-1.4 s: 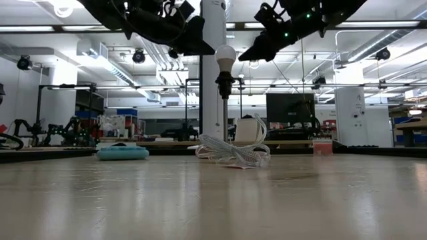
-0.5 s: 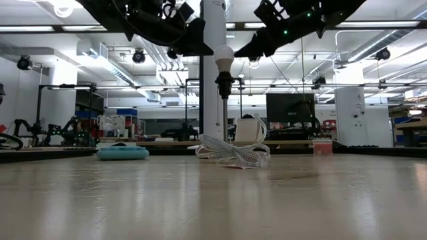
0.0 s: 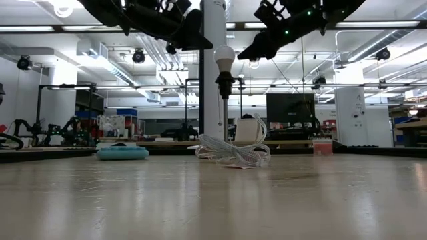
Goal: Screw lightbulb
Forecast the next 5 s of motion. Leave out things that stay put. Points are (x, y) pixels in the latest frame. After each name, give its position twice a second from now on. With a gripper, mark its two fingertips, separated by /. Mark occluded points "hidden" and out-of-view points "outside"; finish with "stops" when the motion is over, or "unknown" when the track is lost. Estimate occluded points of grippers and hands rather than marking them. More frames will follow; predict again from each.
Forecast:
bundled clear power cord: (234, 150) (234, 150) (234, 150) (234, 150) (234, 150) (224, 150) (213, 151) stops
robot's left gripper: (212, 46)/(212, 46) (216, 53)/(216, 53) (215, 55)/(215, 55) (213, 57)/(213, 57) (215, 58)/(215, 58) (215, 61)/(215, 61) (215, 56)/(215, 56) (215, 53)/(215, 53) (213, 55)/(213, 55) (213, 56)/(213, 56) (215, 51)/(215, 51)

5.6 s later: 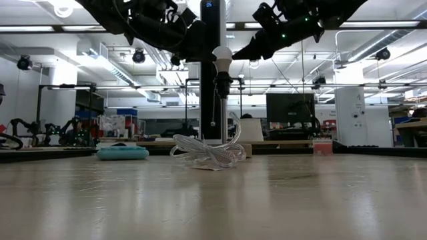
robot's left gripper: (216, 59)/(216, 59) (212, 47)/(212, 47) (210, 57)/(210, 57) (214, 53)/(214, 53) (217, 54)/(217, 54) (218, 53)/(218, 53) (216, 50)/(216, 50) (210, 54)/(210, 54) (217, 55)/(217, 55) (210, 52)/(210, 52) (215, 60)/(215, 60)

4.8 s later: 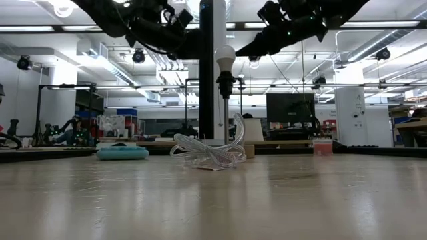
robot's left gripper: (210, 56)/(210, 56) (218, 57)/(218, 57) (214, 54)/(214, 54) (218, 58)/(218, 58) (221, 54)/(221, 54) (215, 56)/(215, 56) (221, 56)/(221, 56) (222, 55)/(222, 55) (218, 55)/(218, 55) (222, 53)/(222, 53) (221, 49)/(221, 49)
robot's right gripper: (237, 53)/(237, 53) (238, 54)/(238, 54) (243, 62)/(243, 62) (239, 54)/(239, 54) (241, 59)/(241, 59) (246, 61)/(246, 61) (241, 54)/(241, 54) (243, 58)/(243, 58) (246, 63)/(246, 63) (243, 55)/(243, 55) (245, 58)/(245, 58)

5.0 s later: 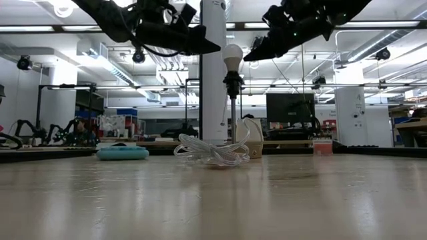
bundled clear power cord: (215, 150) (215, 150) (220, 149) (220, 149) (224, 149) (226, 149) (226, 149) (226, 149) (226, 149) (232, 148) (234, 149)
robot's left gripper: (221, 49)/(221, 49) (223, 54)/(223, 54) (226, 46)/(226, 46) (221, 51)/(221, 51) (228, 43)/(228, 43) (220, 49)/(220, 49) (225, 50)/(225, 50) (227, 43)/(227, 43) (220, 58)/(220, 58) (229, 51)/(229, 51) (226, 47)/(226, 47)
robot's right gripper: (245, 58)/(245, 58) (243, 52)/(243, 52) (245, 58)/(245, 58) (246, 51)/(246, 51) (246, 54)/(246, 54) (251, 51)/(251, 51) (246, 50)/(246, 50) (246, 53)/(246, 53) (249, 51)/(249, 51) (248, 55)/(248, 55) (249, 56)/(249, 56)

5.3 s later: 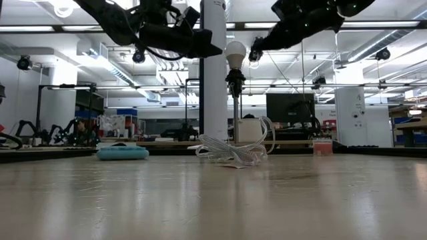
robot's left gripper: (222, 51)/(222, 51) (227, 47)/(227, 47) (227, 44)/(227, 44) (223, 55)/(223, 55) (229, 49)/(229, 49) (226, 52)/(226, 52) (224, 57)/(224, 57) (226, 66)/(226, 66) (228, 63)/(228, 63) (229, 60)/(229, 60) (230, 57)/(230, 57)
robot's right gripper: (253, 50)/(253, 50) (250, 43)/(250, 43) (247, 52)/(247, 52) (248, 53)/(248, 53) (246, 56)/(246, 56) (249, 59)/(249, 59) (255, 65)/(255, 65) (249, 71)/(247, 72) (243, 61)/(240, 63) (236, 64)/(234, 65) (233, 64)/(232, 64)

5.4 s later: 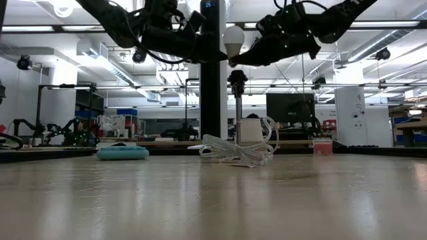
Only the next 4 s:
white light bulb: (234, 45) (253, 61) (252, 103) (266, 125) (269, 136) (268, 141) (270, 146) stops
robot's left gripper: (229, 57)/(229, 57) (225, 50)/(225, 50) (223, 49)/(223, 49) (212, 45)/(212, 45) (198, 44)/(198, 44) (177, 29)/(177, 29) (175, 36)/(175, 36) (163, 34)/(163, 34) (129, 25)/(129, 25)
robot's right gripper: (234, 60)/(233, 60) (258, 69)/(259, 68) (259, 108)/(260, 108) (269, 133)/(271, 133) (277, 144)/(279, 144) (274, 144)/(277, 144) (273, 142)/(278, 143) (258, 93)/(261, 97) (232, 40)/(231, 46)

